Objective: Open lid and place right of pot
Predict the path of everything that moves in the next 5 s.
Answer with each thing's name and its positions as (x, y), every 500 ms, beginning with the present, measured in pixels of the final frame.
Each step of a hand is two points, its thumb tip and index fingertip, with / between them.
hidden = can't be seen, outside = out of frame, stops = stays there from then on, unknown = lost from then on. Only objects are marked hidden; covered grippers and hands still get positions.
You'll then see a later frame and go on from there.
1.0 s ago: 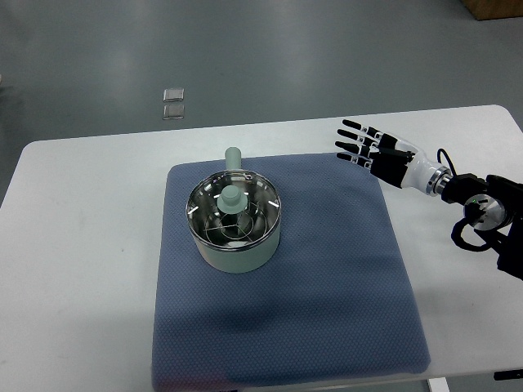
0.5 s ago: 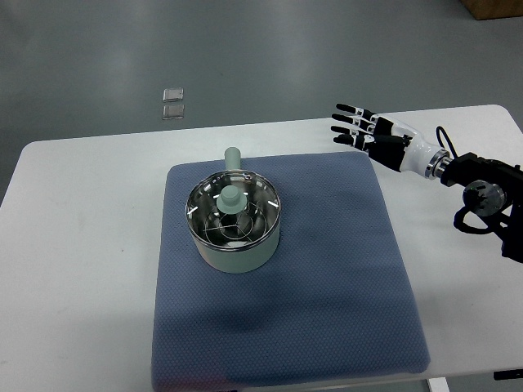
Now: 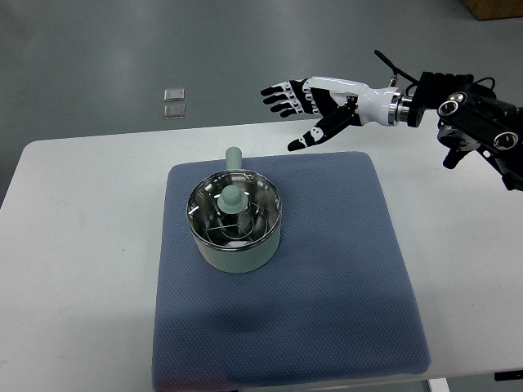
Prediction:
black and white robot hand: (288, 148)/(280, 114) (267, 178)/(215, 135) (254, 190)/(193, 156) (255, 204)/(192, 174) (259, 205)/(203, 183) (255, 205)/(209, 189) (253, 204)/(212, 193) (250, 203)/(211, 195) (247, 203)/(213, 195) (244, 202)/(215, 196) (241, 199)/(217, 197)

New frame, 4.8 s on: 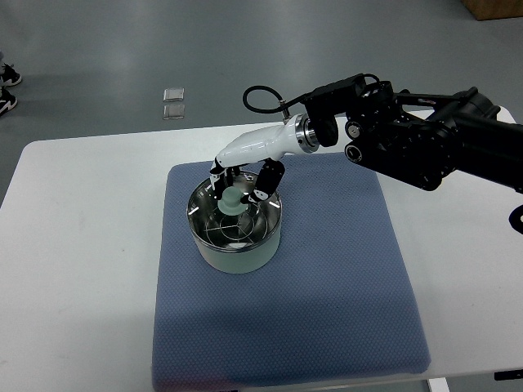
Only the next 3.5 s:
glass lid with green knob: (235, 210) (233, 208) (232, 207) (253, 186) (329, 169) (338, 198) (335, 202) (333, 206)
black and white robot hand: (242, 200)/(217, 198) (241, 198)/(217, 195) (239, 195)/(216, 193) (262, 172)/(238, 169) (338, 157)/(316, 151) (346, 182)/(328, 176) (341, 153)/(328, 153) (337, 129)/(327, 134)

